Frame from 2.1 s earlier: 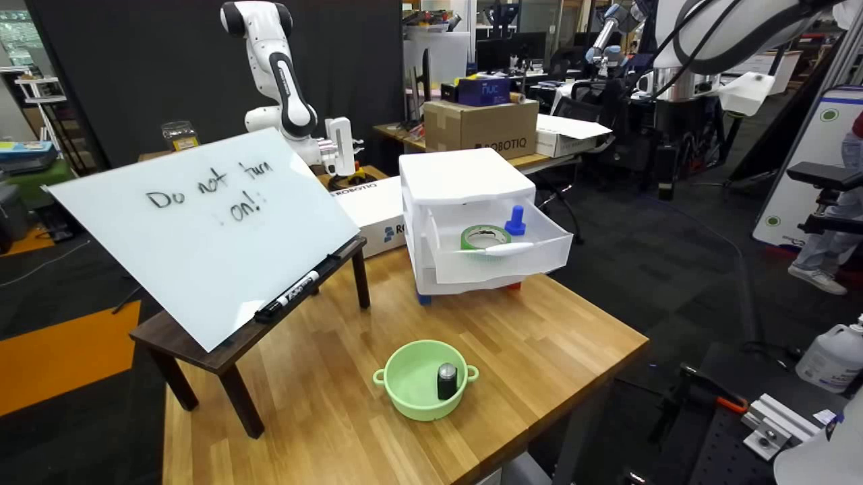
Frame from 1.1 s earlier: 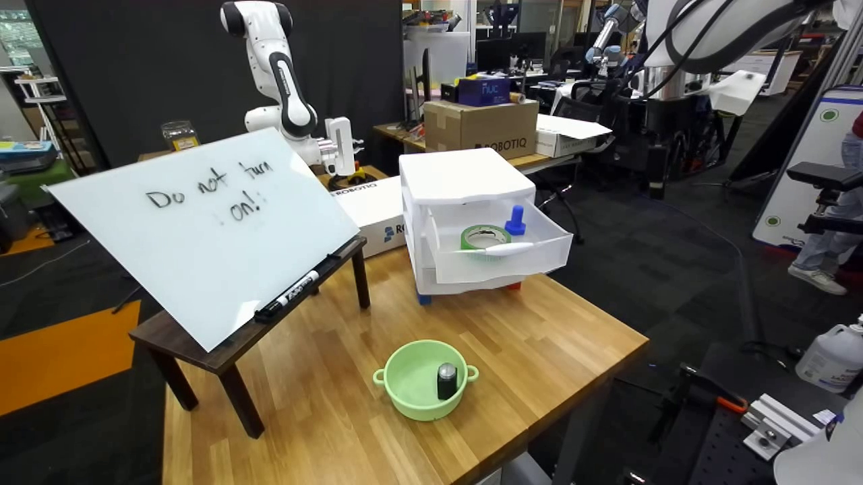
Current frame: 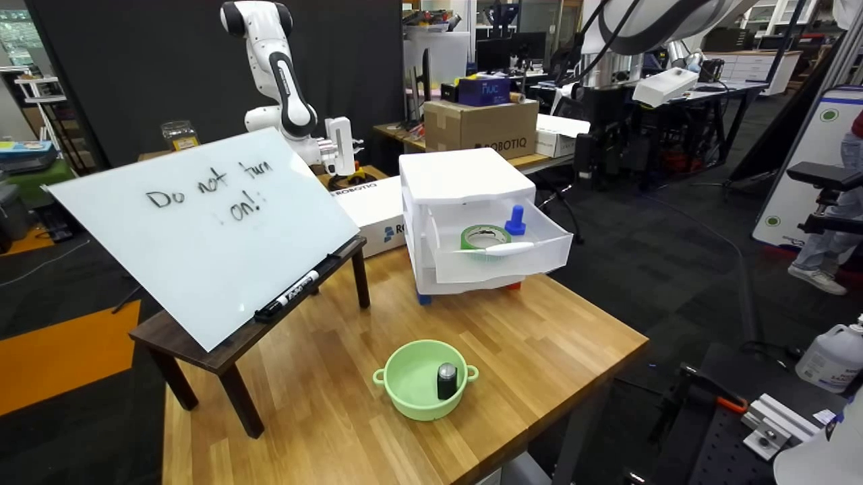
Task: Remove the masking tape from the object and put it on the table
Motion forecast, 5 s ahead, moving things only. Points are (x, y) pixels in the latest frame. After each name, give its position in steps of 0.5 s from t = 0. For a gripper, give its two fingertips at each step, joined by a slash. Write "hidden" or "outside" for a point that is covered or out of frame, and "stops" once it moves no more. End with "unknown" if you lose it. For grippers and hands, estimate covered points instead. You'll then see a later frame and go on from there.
gripper: (610, 172)/(588, 189) (566, 176)/(544, 195) (536, 183)/(515, 203) (528, 197)/(509, 217) (529, 200)/(511, 219) (529, 200)/(511, 220) (525, 199)/(507, 218) (502, 199)/(482, 215) (499, 205)/(480, 220) (492, 208)/(473, 224) (486, 211)/(468, 227)

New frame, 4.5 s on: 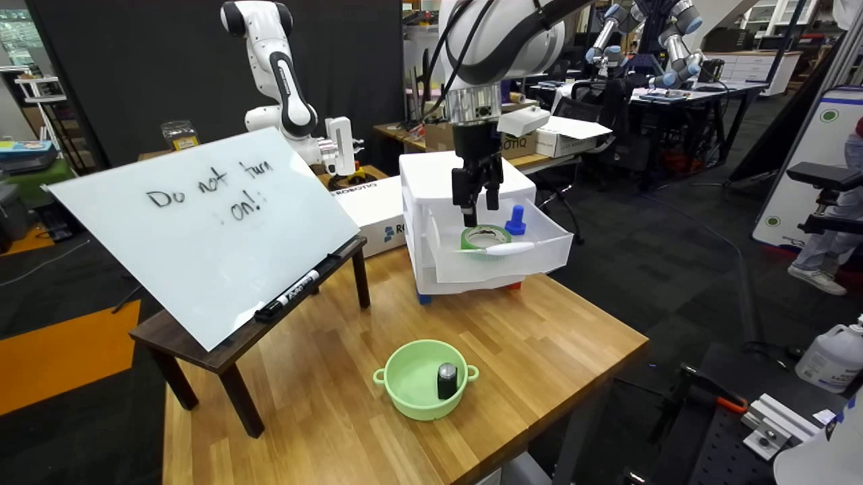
gripper: (492, 209)/(473, 225) (486, 211)/(467, 227) (482, 215)/(464, 232) (488, 228)/(472, 246) (485, 233)/(471, 251) (485, 233)/(471, 251) (488, 240)/(475, 258) (483, 247)/(475, 258) (479, 252)/(477, 254) (476, 245)/(474, 248) (481, 233)/(479, 236)

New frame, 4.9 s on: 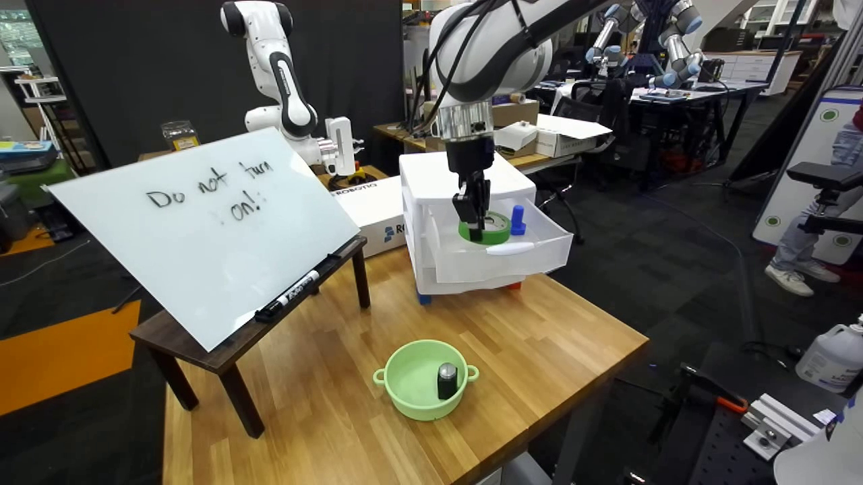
green masking tape roll: (484, 228) (488, 221) (492, 228) (493, 238) (489, 239) (484, 242) (487, 257) (487, 265) (478, 259) (467, 256) (466, 279)
gripper: (479, 236)/(477, 239) (484, 229)/(482, 232) (488, 237)/(486, 241) (488, 252)/(488, 256) (488, 253)/(488, 258) (483, 260)/(484, 267) (484, 275)/(485, 282) (486, 288)/(488, 295) (480, 283)/(482, 290) (462, 267)/(463, 274) (467, 307)/(469, 315)

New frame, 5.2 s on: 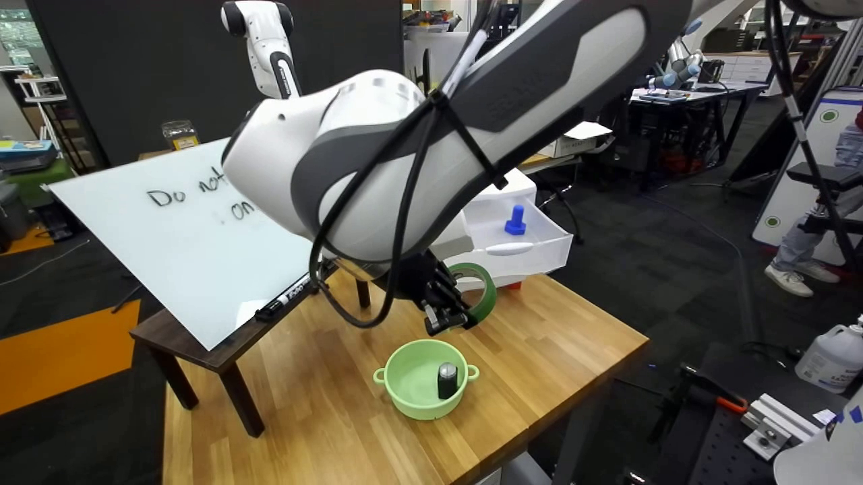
green masking tape roll: (467, 292) (470, 284) (474, 275) (479, 270) (487, 278) (494, 276) (502, 272) (508, 267) (500, 269) (490, 277) (484, 285)
white plastic drawer: (495, 244) (492, 240) (490, 235) (488, 231) (485, 226) (482, 222) (480, 220) stops
blue toy bolt: (515, 221) (514, 218) (512, 215) (510, 212) (507, 210) (504, 206) (503, 205) hidden hidden hidden hidden
gripper: (467, 314)/(468, 322) (470, 284)/(471, 290) (477, 285)/(477, 291) (476, 283)/(476, 288) (484, 290)/(484, 295) (490, 286)/(489, 290) (500, 282)/(499, 286) (504, 277)/(502, 281) (496, 279)/(495, 283) (481, 289)/(479, 294) (475, 303)/(473, 307)

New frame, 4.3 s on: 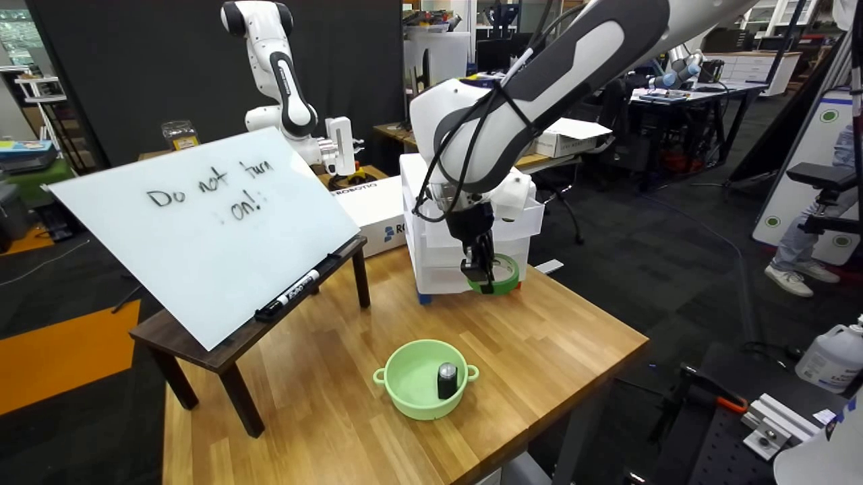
green masking tape roll: (492, 273) (487, 281) (482, 289) (478, 295) (479, 295) (474, 306) (469, 320) (477, 333) (486, 347) (489, 347) (504, 349)
gripper: (489, 286)/(488, 290) (474, 296)/(473, 301) (474, 308)/(473, 312) (474, 306)/(472, 311) (473, 305)/(471, 309) (466, 319)/(464, 324) (457, 335)/(455, 341) (465, 344)/(462, 350) (472, 358)/(468, 363) (472, 357)/(467, 361) (488, 354)/(484, 358)

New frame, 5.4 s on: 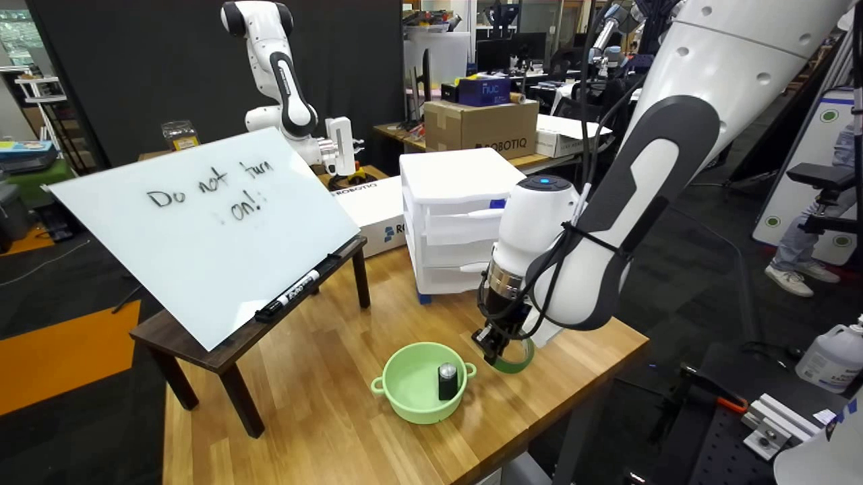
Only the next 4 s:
green masking tape roll: (510, 350) (502, 344) (496, 348) (492, 352) (490, 354) (487, 357) (488, 360) stops
gripper: (493, 356)/(489, 359) (487, 348)/(482, 351) (477, 350)/(472, 352) (480, 353)/(475, 354) (481, 352)/(469, 354) (488, 349)/(458, 352) (475, 346)/(442, 355) (480, 331)/(447, 353) (472, 338)/(441, 373)

